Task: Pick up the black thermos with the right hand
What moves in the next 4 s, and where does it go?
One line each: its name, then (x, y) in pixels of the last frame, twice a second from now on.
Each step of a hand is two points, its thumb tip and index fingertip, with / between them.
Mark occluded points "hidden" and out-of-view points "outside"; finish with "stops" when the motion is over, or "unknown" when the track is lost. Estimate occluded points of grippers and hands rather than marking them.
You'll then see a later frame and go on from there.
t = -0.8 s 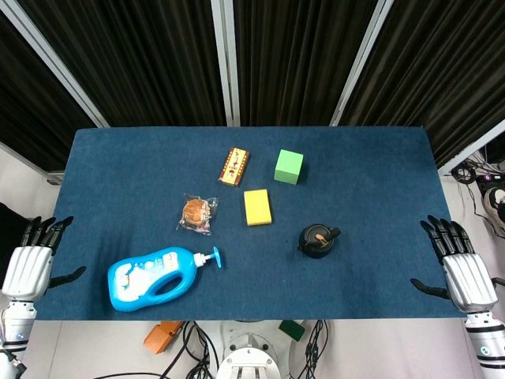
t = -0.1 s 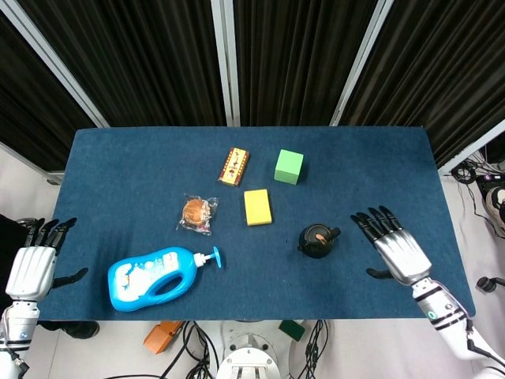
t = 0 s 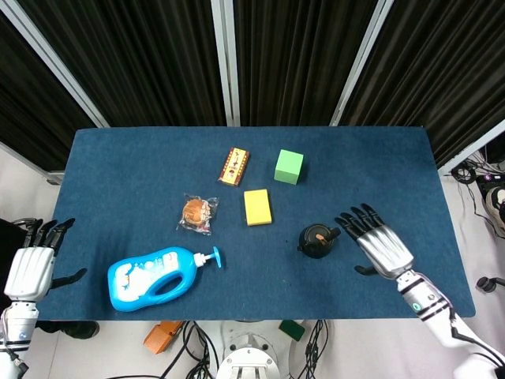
black thermos: (318, 241) (318, 241) (318, 241) (318, 241) (319, 242) (323, 245) (327, 246) stops
right robot hand: (355, 268)/(335, 219) (339, 265)/(322, 228) (331, 265)/(315, 235) (333, 268)/(317, 239) (328, 270)/(315, 240) (312, 268)/(311, 245) (306, 261)/(312, 246) (309, 254)/(314, 244) (309, 253)/(313, 244)

